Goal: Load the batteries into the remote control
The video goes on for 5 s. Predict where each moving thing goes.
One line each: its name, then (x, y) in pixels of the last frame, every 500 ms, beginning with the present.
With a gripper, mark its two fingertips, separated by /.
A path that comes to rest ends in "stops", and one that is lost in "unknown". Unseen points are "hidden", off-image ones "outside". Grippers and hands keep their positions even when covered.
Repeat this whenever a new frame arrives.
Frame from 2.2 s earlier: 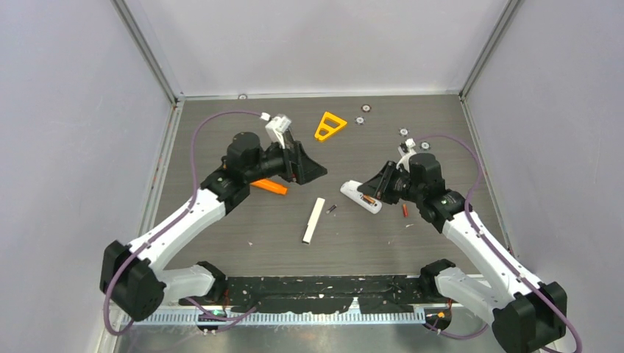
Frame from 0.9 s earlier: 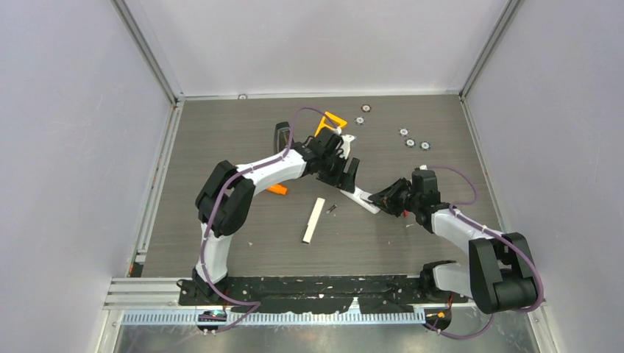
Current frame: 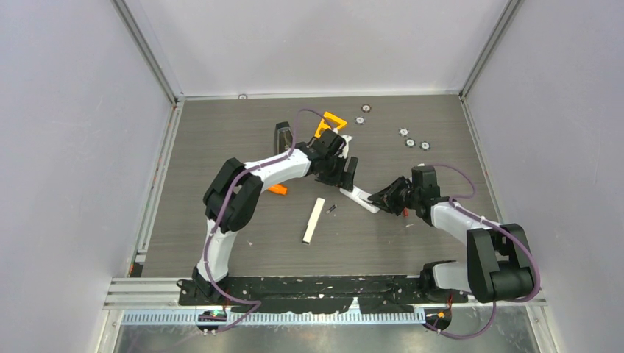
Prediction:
robot's left gripper: (334, 184)/(352, 189) (335, 185)/(353, 190) (336, 184)/(354, 188) (337, 183)/(355, 187) (337, 183)/(355, 187) (337, 183)/(355, 187) (337, 170)/(356, 176) (319, 168)/(338, 181) (286, 162)/(310, 179) (275, 159)/(300, 172) (272, 160)/(297, 172)
robot's right gripper: (370, 199)/(371, 202) (369, 200)/(371, 202) (369, 198)/(376, 206) (371, 198)/(378, 207) (374, 200)/(376, 203) (375, 202)/(376, 203) (372, 170)/(381, 176) (350, 186)/(369, 179) (355, 198)/(371, 186) (357, 202)/(369, 193) (363, 194)/(376, 188)

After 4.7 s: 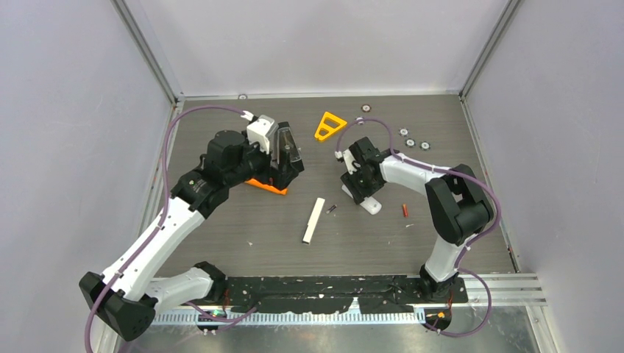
rounded white remote control: (361, 197) (372, 179) (379, 168) stops
long slim white remote control: (314, 220) (314, 220) (314, 220) (314, 220) (314, 220) (314, 220) (315, 221) (316, 218) (314, 202) (310, 194) (309, 190)
flat white battery cover: (313, 220) (313, 220) (313, 220) (313, 220) (313, 220) (313, 220) (315, 221) (316, 218) (314, 202) (310, 194) (309, 190)
robot's left gripper: (273, 158)/(298, 171) (270, 162)/(295, 174) (268, 162)/(294, 173) (263, 166)/(290, 175) (259, 182)/(285, 188) (249, 179)/(276, 184) (248, 181)/(275, 186) (256, 189)/(282, 196) (282, 199)/(303, 204) (298, 192)/(316, 194) (307, 191)/(313, 191)
robot's right gripper: (358, 201)/(369, 194) (372, 171)/(386, 167) (374, 169)/(387, 167) (368, 164)/(391, 163) (328, 180)/(348, 175) (308, 212)/(328, 204) (310, 209)/(325, 207) (313, 205)/(321, 206) (313, 180)/(320, 184) (311, 176)/(317, 181) (313, 173)/(319, 178)

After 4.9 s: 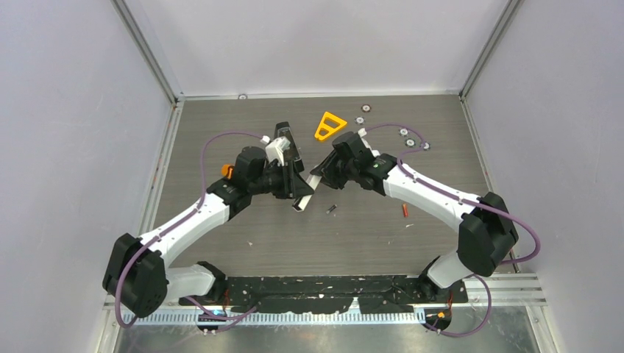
long slim white remote control: (308, 190) (313, 187) (310, 191) (305, 197) (302, 200) (300, 201) (300, 193) (300, 188) (299, 188) (298, 193) (298, 197)
flat white battery cover: (308, 190) (313, 187) (310, 191) (305, 197) (302, 200) (300, 201) (300, 193) (300, 188) (299, 188) (298, 193) (298, 197)
robot's left gripper: (307, 191)/(314, 191) (310, 189)/(316, 189) (306, 191)/(310, 192) (303, 197)/(304, 201) (302, 202)/(302, 205) (300, 199)/(300, 203) (287, 175)/(295, 199) (288, 179)/(298, 203) (293, 192)/(296, 200) (298, 200)/(300, 205) (303, 209)/(303, 212)
robot's right gripper: (313, 173)/(318, 179) (309, 165)/(324, 178) (318, 159)/(336, 158) (316, 190)/(321, 172) (313, 195)/(312, 184) (309, 189)/(309, 186) (303, 182)/(306, 185) (299, 180)/(303, 185) (298, 179)/(302, 184) (305, 168)/(311, 177) (317, 180)/(319, 170)

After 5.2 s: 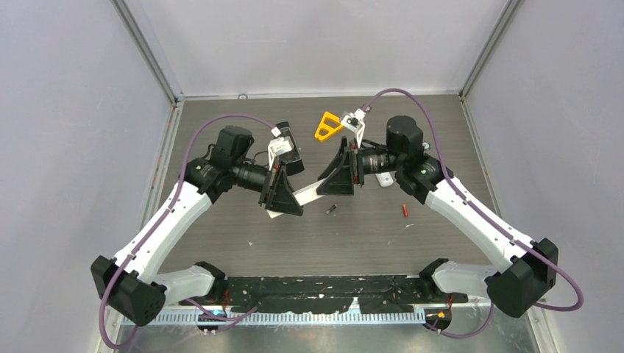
long slim white remote control: (298, 197) (297, 195) (298, 172) (296, 164) stops
flat white battery cover: (298, 197) (297, 195) (298, 172) (296, 164) stops
robot's left gripper: (303, 208)/(304, 212) (303, 207)/(303, 211) (297, 181)/(302, 199) (282, 165)/(294, 186) (278, 160)/(289, 182) (284, 160)/(293, 180) (285, 160)/(293, 177) stops
robot's right gripper: (317, 191)/(317, 180) (312, 190)/(312, 186) (313, 168)/(314, 168) (315, 159)/(315, 163) stops

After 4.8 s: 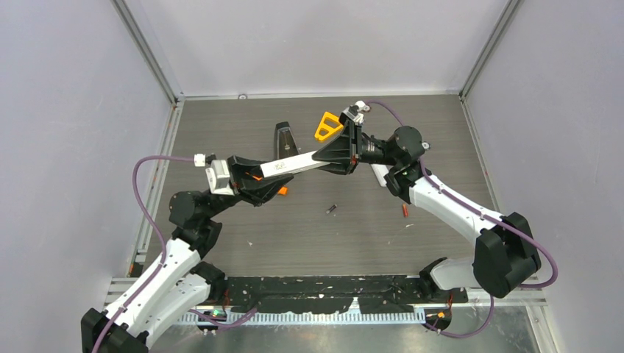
robot's right gripper: (312, 158)/(310, 164) (311, 160)/(310, 166) (308, 164)/(307, 172) (305, 163)/(303, 169) (307, 167)/(305, 173) (307, 171)/(304, 177) (307, 172)/(305, 178) (309, 174)/(307, 180) (319, 162)/(316, 169) (315, 162)/(316, 167) (319, 167)/(322, 171)

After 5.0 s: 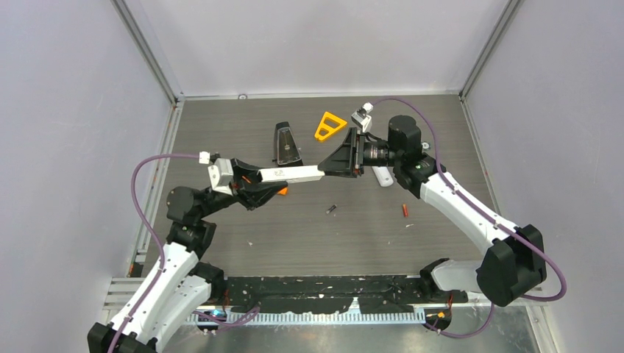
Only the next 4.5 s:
long slim white remote control: (292, 175) (293, 173) (290, 174) (287, 178) (286, 183) (285, 183) (285, 183) (289, 191) (292, 206) (291, 210)
flat white battery cover: (292, 174) (293, 171) (295, 167) (297, 155) (304, 142) (327, 166) (334, 187) (334, 193) stops
robot's left gripper: (283, 171)/(286, 181) (283, 169)/(287, 179) (283, 168)/(287, 178) (283, 172)/(287, 182) (281, 180)/(285, 189) (280, 179)/(284, 189) (280, 181)/(284, 190) (285, 185)/(286, 196) (287, 201)/(285, 213) (286, 203)/(283, 215)
robot's right gripper: (319, 167)/(322, 171) (320, 167)/(322, 170) (321, 164)/(321, 165) (322, 149)/(322, 149) (332, 139)/(333, 139) (348, 167)/(349, 167) (353, 185)/(362, 190) (336, 174)/(350, 178) (308, 192)/(300, 179) (302, 215)/(294, 202)

